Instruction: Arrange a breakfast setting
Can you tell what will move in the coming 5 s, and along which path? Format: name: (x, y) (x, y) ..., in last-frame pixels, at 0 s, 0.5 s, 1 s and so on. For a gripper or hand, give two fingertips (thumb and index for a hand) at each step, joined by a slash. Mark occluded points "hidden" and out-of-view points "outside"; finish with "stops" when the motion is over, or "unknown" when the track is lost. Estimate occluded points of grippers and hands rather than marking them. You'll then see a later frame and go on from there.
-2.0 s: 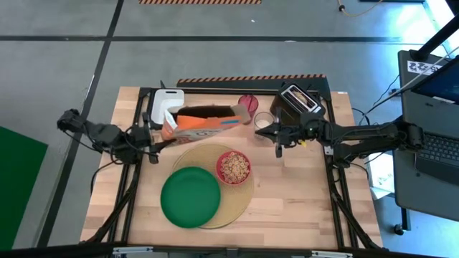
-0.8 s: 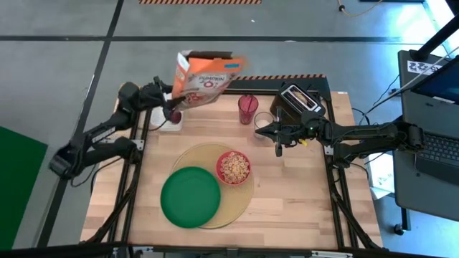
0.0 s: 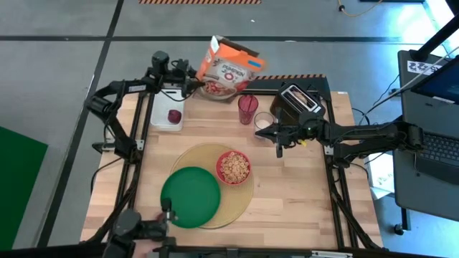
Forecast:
orange and white cereal box: (227, 70) (237, 75) (235, 77) (229, 83) (227, 85) (228, 84) (232, 85) stops
human hand: (162, 242)/(161, 216) (174, 243)/(174, 213) (174, 245)/(174, 215) (177, 250)/(175, 220) (176, 252)/(174, 219) outside outside outside outside outside outside
robot's left gripper: (205, 75)/(205, 82) (214, 80)/(214, 88) (214, 84)/(213, 92) (214, 93)/(213, 101) (212, 92)/(212, 100) (211, 93)/(212, 102) (205, 97)/(207, 109) (194, 87)/(198, 100) (197, 97)/(201, 107) (208, 102)/(205, 116) (184, 95)/(185, 112)
robot's right gripper: (255, 133)/(255, 133) (255, 133)/(255, 133) (255, 133)/(255, 133) (255, 134)/(255, 133) (255, 134)/(255, 134) (255, 134)/(255, 134) (255, 135)/(255, 135) (255, 134)/(255, 133) (255, 133)/(255, 133) (270, 103)/(270, 103) (297, 94)/(299, 92)

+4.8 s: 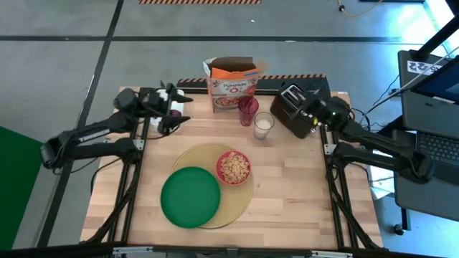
bagel half: (299, 99) (299, 99) (299, 99) (299, 98) (296, 94) (279, 103) (245, 142) (213, 181) (199, 198) (193, 209) (198, 211)
robot's left gripper: (193, 100)/(190, 117) (177, 88)/(181, 104) (172, 83)/(177, 100) (167, 78)/(173, 94) (168, 79)/(174, 95) (169, 80)/(176, 96) (168, 79)/(174, 95) (167, 78)/(172, 95) (166, 80)/(171, 97) (167, 83)/(170, 101) (166, 83)/(170, 101)
robot's right gripper: (292, 88)/(293, 88) (300, 94)/(305, 90) (301, 97)/(306, 93) (303, 96)/(303, 96) (304, 86)/(304, 86) (286, 96)/(286, 96) (248, 143)/(248, 143) (219, 180)/(219, 180) (198, 201)/(198, 201) (194, 203)/(194, 203) (201, 205)/(201, 204)

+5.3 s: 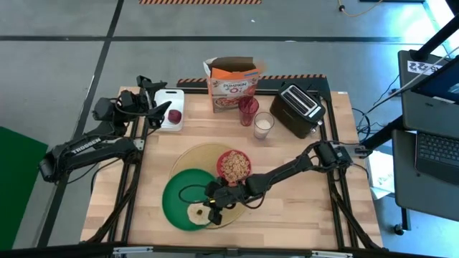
bagel half: (199, 213) (200, 211) (203, 209) (203, 209) (203, 208) (204, 209) (207, 212) stops
robot's right gripper: (203, 206)/(203, 204) (203, 205)/(204, 201) (193, 206)/(194, 201) (209, 194)/(210, 189) (212, 203)/(212, 199) (216, 214)/(216, 209) (219, 221)/(218, 217) (212, 215)/(211, 211) (227, 190)/(226, 186) (239, 188)/(239, 184) (247, 181)/(247, 177)

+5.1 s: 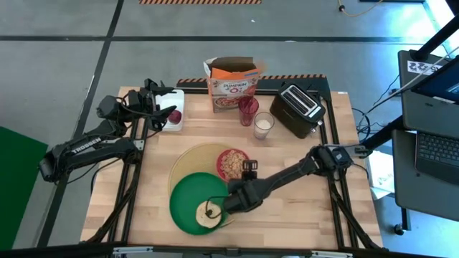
robot's left gripper: (174, 89)/(176, 106) (173, 89)/(175, 106) (175, 92)/(176, 110) (186, 91)/(189, 107) (189, 88)/(193, 102) (166, 93)/(177, 101) (169, 109)/(179, 116) (169, 110)/(180, 116) (169, 111)/(180, 117) (171, 112)/(178, 116) (168, 105)/(176, 110)
robot's right gripper: (247, 178)/(247, 174) (242, 174)/(242, 170) (236, 169)/(237, 165) (225, 165)/(225, 161) (215, 152)/(215, 148) (223, 147)/(223, 142) (226, 140)/(227, 135) (230, 130)/(231, 126) stops

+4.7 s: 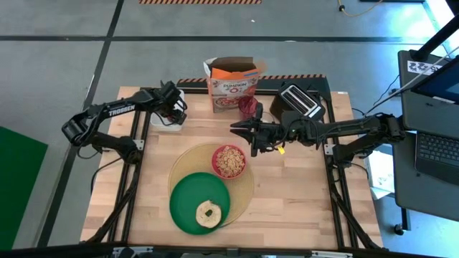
robot's left gripper: (171, 112)/(178, 116) (170, 104)/(177, 109) (184, 133)/(185, 143) (186, 179)/(183, 190) (191, 192)/(185, 202) (197, 186)/(190, 196) stops

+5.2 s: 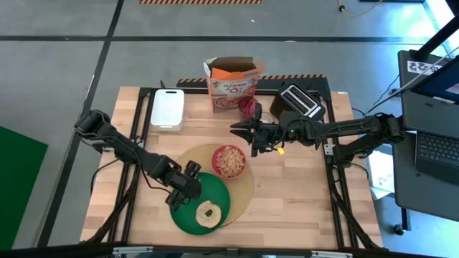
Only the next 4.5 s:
robot's left gripper: (197, 183)/(190, 195) (194, 183)/(186, 197) (195, 179)/(187, 196) (200, 170)/(192, 188) (204, 154)/(201, 171) (206, 123)/(205, 140) (191, 90)/(196, 108) (177, 75)/(185, 91) stops
robot's right gripper: (230, 131)/(230, 126) (230, 131)/(230, 126) (230, 131)/(230, 126) (230, 131)/(230, 126) (238, 133)/(237, 128) (256, 116)/(257, 111) (259, 101)/(261, 97) (261, 100)/(263, 97) (257, 98)/(258, 94) (252, 92)/(254, 88)

